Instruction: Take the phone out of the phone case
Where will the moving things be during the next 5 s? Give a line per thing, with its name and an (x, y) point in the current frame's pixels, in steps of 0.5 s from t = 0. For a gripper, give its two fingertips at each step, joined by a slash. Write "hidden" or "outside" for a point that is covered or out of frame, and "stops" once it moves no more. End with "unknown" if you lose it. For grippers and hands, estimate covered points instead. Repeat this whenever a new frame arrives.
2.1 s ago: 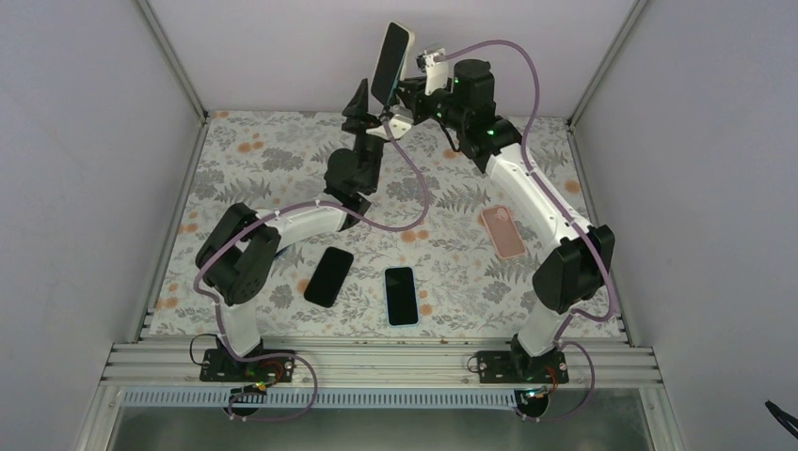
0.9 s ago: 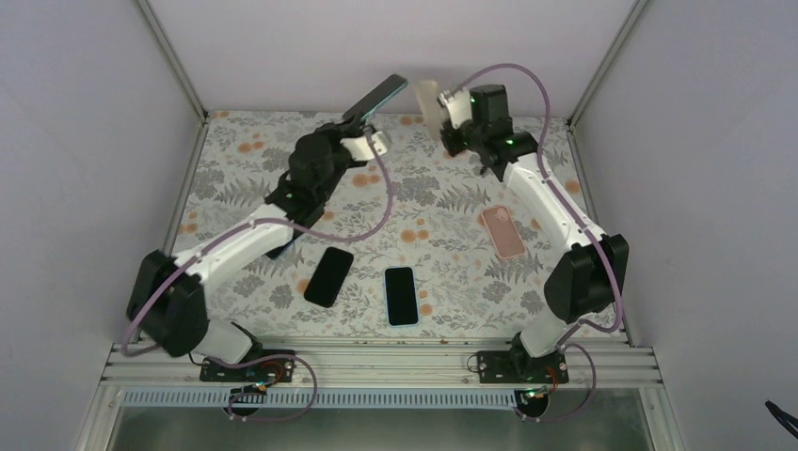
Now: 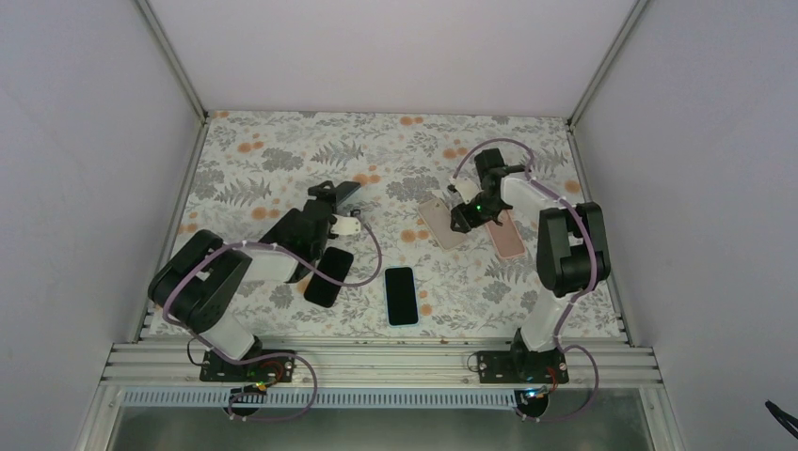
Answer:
black phone: (400, 295) (400, 295) (400, 295) (400, 295) (400, 293) (399, 283) (403, 275) (404, 273) (405, 274) (405, 270) (404, 265)
light blue phone case: (400, 295) (400, 295) (400, 295) (400, 295) (400, 293) (399, 283) (403, 275) (404, 273) (405, 274) (405, 270) (404, 265)
robot's left gripper: (330, 182)/(331, 211) (355, 168)/(360, 207) (376, 190)/(376, 192) (394, 233)/(394, 233) (393, 249)/(393, 250) (393, 254)/(393, 255) (378, 257)/(378, 257) (348, 190)/(361, 220) (312, 150)/(337, 179) (318, 155)/(342, 181) (347, 183)/(361, 199)
robot's right gripper: (453, 228)/(468, 221) (446, 222)/(468, 204) (406, 307)/(406, 306) (410, 344)/(410, 343) (412, 335)/(412, 334) (416, 312)/(416, 311) (438, 287)/(438, 287) (419, 286)/(427, 251) (407, 291)/(418, 259) (409, 286)/(415, 265) (398, 262)/(410, 228)

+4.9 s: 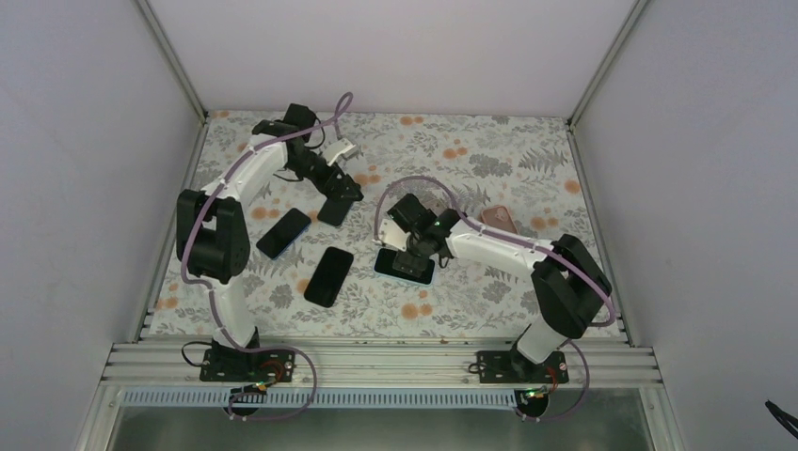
black phone: (404, 265) (404, 266) (404, 268) (404, 266) (404, 253) (396, 234) (389, 215) (378, 196) (369, 187) (366, 192) (373, 186)
light blue phone case: (404, 265) (404, 266) (404, 268) (404, 266) (404, 253) (396, 234) (389, 215) (378, 196) (369, 187) (366, 192) (373, 186)
robot's left gripper: (346, 180)/(361, 197) (346, 185)/(359, 200) (345, 186)/(358, 201) (345, 186)/(359, 201) (355, 191)/(365, 202) (362, 193)/(371, 198) (344, 153)/(353, 160) (343, 169)/(351, 173) (354, 169)/(360, 172) (357, 172)/(358, 173) (374, 168)/(374, 171)
robot's right gripper: (402, 265)/(412, 235) (401, 278)/(411, 245) (404, 286)/(413, 253) (405, 281)/(411, 256) (404, 263)/(412, 236) (395, 230)/(405, 204) (390, 222)/(401, 195) (382, 203)/(395, 175) (370, 196)/(383, 169) (369, 198)/(382, 169) (404, 195)/(419, 156)

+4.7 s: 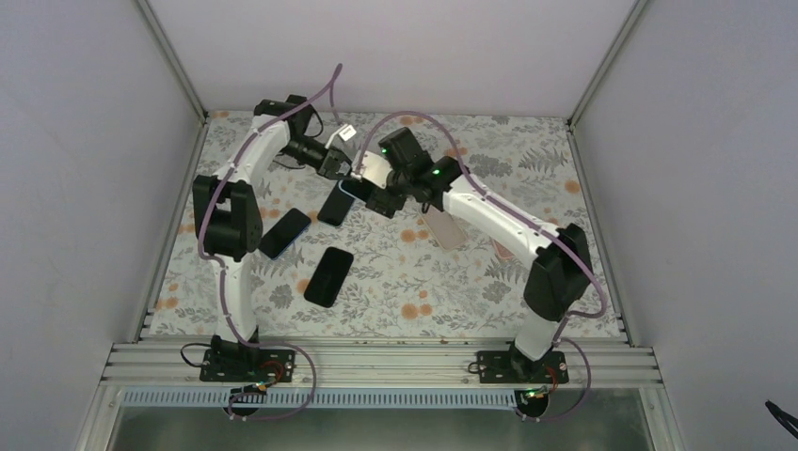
black phone: (368, 194) (378, 178) (381, 181) (381, 180) (381, 174) (389, 199) (393, 215) (393, 211) (392, 208) (385, 201) (378, 193)
light blue phone case: (368, 194) (378, 178) (381, 181) (381, 180) (381, 174) (389, 199) (393, 215) (393, 211) (392, 208) (385, 201) (378, 193)
robot's left gripper: (362, 176)/(363, 177) (364, 169)/(365, 174) (369, 173)/(370, 178) (370, 173)/(370, 177) (369, 168)/(369, 173) (373, 175)/(373, 180) (383, 205)/(382, 210) (383, 200)/(383, 205) (383, 200)/(382, 205) (380, 195)/(379, 200) (381, 189)/(380, 194)
robot's right gripper: (372, 201)/(388, 163) (428, 191)/(441, 152) (424, 198)/(434, 160) (420, 185)/(431, 151) (420, 176)/(429, 143) (420, 183)/(427, 151) (424, 168)/(432, 136) (431, 229)/(432, 194) (427, 219)/(429, 189) (422, 205)/(428, 178) (406, 204)/(412, 177)

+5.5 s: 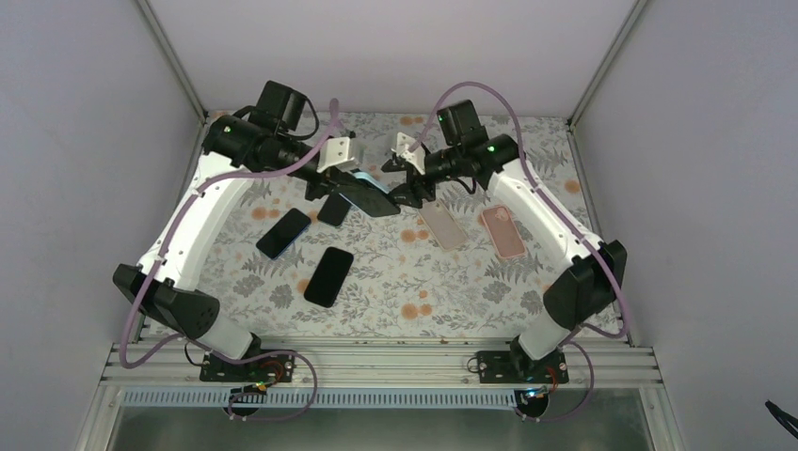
black phone: (368, 193) (354, 192) (357, 152) (380, 61) (374, 30) (378, 23) (372, 31) (368, 29) (373, 37) (330, 59) (236, 124)
light blue phone case: (368, 193) (354, 192) (357, 152) (380, 61) (375, 30) (379, 23) (374, 31) (369, 29) (377, 38) (428, 72) (471, 169)
robot's left gripper: (369, 183)/(368, 188) (356, 180)/(357, 184) (342, 95)/(363, 142) (336, 62)/(372, 104) (343, 50)/(383, 84) (350, 42)/(388, 72) (339, 51)/(372, 61) (351, 57)/(366, 61) (362, 64)/(365, 65) (347, 87)/(349, 89) (226, 141)/(228, 143)
robot's right gripper: (380, 200)/(382, 170) (364, 197)/(363, 188) (365, 155)/(366, 153) (393, 63)/(394, 62) (386, 53)/(387, 52) (386, 49)/(388, 48) (376, 55)/(377, 55) (369, 58)/(370, 57) (372, 64)/(373, 63) (433, 77)/(435, 76) (486, 181)/(487, 180)

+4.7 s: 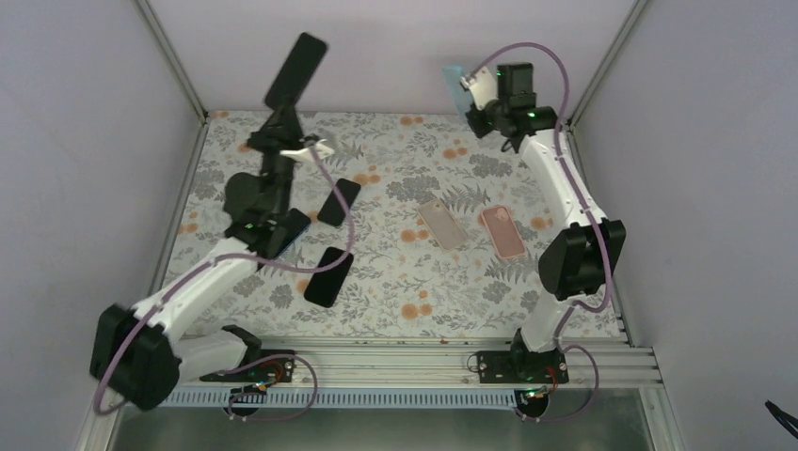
black phone: (295, 72) (229, 166) (231, 222) stops
light blue phone case: (461, 92) (489, 191) (526, 219) (546, 231) stops
pink phone case: (503, 232) (503, 232) (511, 230) (527, 226) stops
phone in black case: (328, 277) (328, 277) (328, 277) (328, 277) (328, 277) (328, 277) (328, 277) (332, 277) (355, 277) (367, 263) (365, 259)
robot's left gripper: (286, 98)/(289, 99) (211, 186)/(213, 188) (223, 226)/(225, 228) (229, 215)/(244, 248) (223, 160)/(246, 198) (259, 165)/(261, 167) (252, 155)/(252, 155) (250, 157)/(250, 157) (251, 156)/(251, 157) (254, 160)/(254, 161) (253, 164)/(254, 165)
robot's right gripper: (473, 109)/(475, 108) (501, 213)/(502, 212) (542, 235)/(543, 235) (544, 244)/(563, 243) (529, 223)/(551, 215) (404, 261)/(405, 258) (301, 277)/(301, 276) (307, 286)/(307, 285) (357, 294)/(357, 293) (370, 294)/(369, 258) (370, 261)/(366, 228)

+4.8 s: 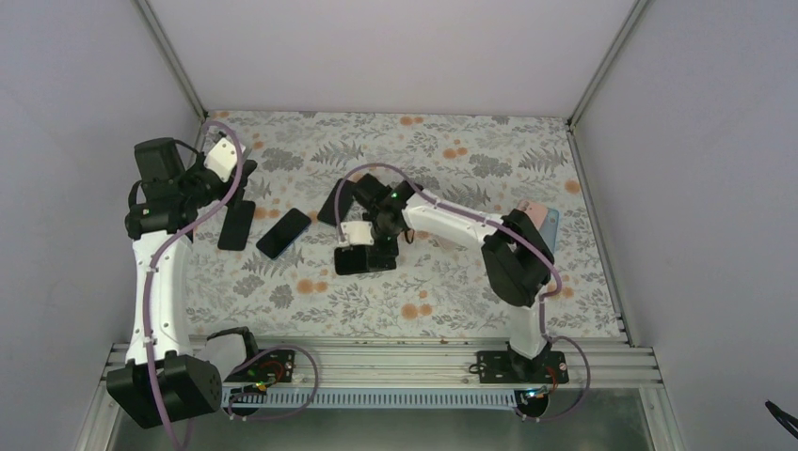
phone in black case: (365, 259) (364, 259) (364, 259) (364, 259) (362, 246) (340, 199) (337, 189) (331, 179) (332, 183) (335, 191) (335, 191)
robot's left gripper: (254, 163)/(254, 164) (254, 166)/(254, 166) (254, 166)/(254, 166) (254, 166)/(254, 167) (282, 178)/(283, 180) (305, 184)/(313, 193) (312, 190)/(314, 192) (307, 179)/(308, 181) (304, 188)/(305, 192) stops
robot's right gripper: (373, 270)/(370, 234) (372, 271)/(368, 241) (378, 275)/(374, 244) (381, 271)/(379, 248) (374, 260)/(375, 234) (346, 209)/(352, 179) (347, 207)/(352, 177) (365, 197)/(376, 157) (387, 184)/(391, 148) (382, 189)/(383, 160) (370, 199)/(369, 172)

